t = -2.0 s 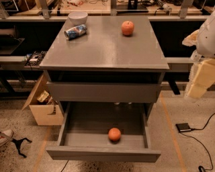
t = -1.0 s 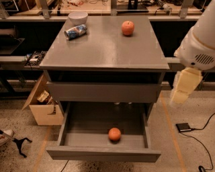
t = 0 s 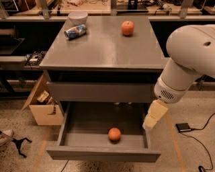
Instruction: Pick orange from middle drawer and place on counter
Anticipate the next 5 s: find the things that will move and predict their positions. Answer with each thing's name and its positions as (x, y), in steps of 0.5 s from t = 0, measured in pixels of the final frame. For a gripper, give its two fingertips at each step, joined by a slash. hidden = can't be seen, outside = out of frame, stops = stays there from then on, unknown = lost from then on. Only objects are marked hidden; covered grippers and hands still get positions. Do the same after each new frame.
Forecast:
robot gripper: (146, 129)/(146, 121) (145, 128)/(145, 121) (137, 128)/(140, 121) (128, 130)/(134, 122) (120, 135)/(129, 126) (120, 134)/(130, 125) (119, 133)/(131, 125) (110, 136)/(133, 127) (102, 140)/(135, 129) (99, 138)/(132, 130) (97, 136)/(129, 132)

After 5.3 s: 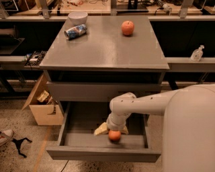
orange: (115, 134) (115, 134) (115, 134) (115, 134) (115, 135) (111, 137) (114, 139) (118, 140) (119, 140) (118, 136) (119, 132)
robot gripper: (95, 134)/(127, 133) (94, 134)/(125, 133) (92, 135)/(122, 132) (92, 135)/(121, 131) (94, 134)/(121, 131) (100, 135)/(116, 133) (106, 136)/(119, 134) (110, 137)/(123, 135) (111, 137)/(124, 134) (110, 133)/(123, 130) (110, 128)/(123, 125)

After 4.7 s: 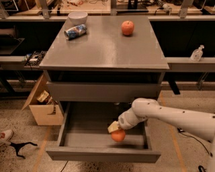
orange: (118, 135) (120, 131) (121, 127) (125, 121) (133, 116) (140, 111) (141, 105) (146, 91) (148, 81) (147, 72) (142, 61)
robot gripper: (109, 131)/(122, 128) (111, 127)/(123, 124) (112, 123)/(124, 119) (115, 117)/(127, 113) (123, 111)/(133, 105) (130, 105)/(138, 99) (131, 100)/(139, 94) (137, 86)/(146, 79) (139, 76)/(148, 68) (137, 68)/(147, 58) (132, 57)/(141, 48)

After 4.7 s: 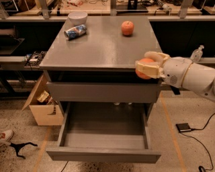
orange: (146, 69) (140, 57) (130, 46) (122, 43) (116, 42) (112, 43) (111, 44) (110, 45) (109, 45) (109, 46) (112, 43)
robot gripper: (136, 64)/(145, 55) (130, 53)/(139, 44) (121, 42)/(130, 34) (112, 39)/(122, 31) (107, 38)/(116, 31) (104, 38)/(113, 32) (102, 39)/(111, 33) (101, 40)/(110, 34) (99, 41)/(109, 34) (96, 44)/(114, 33) (93, 47)/(121, 31)

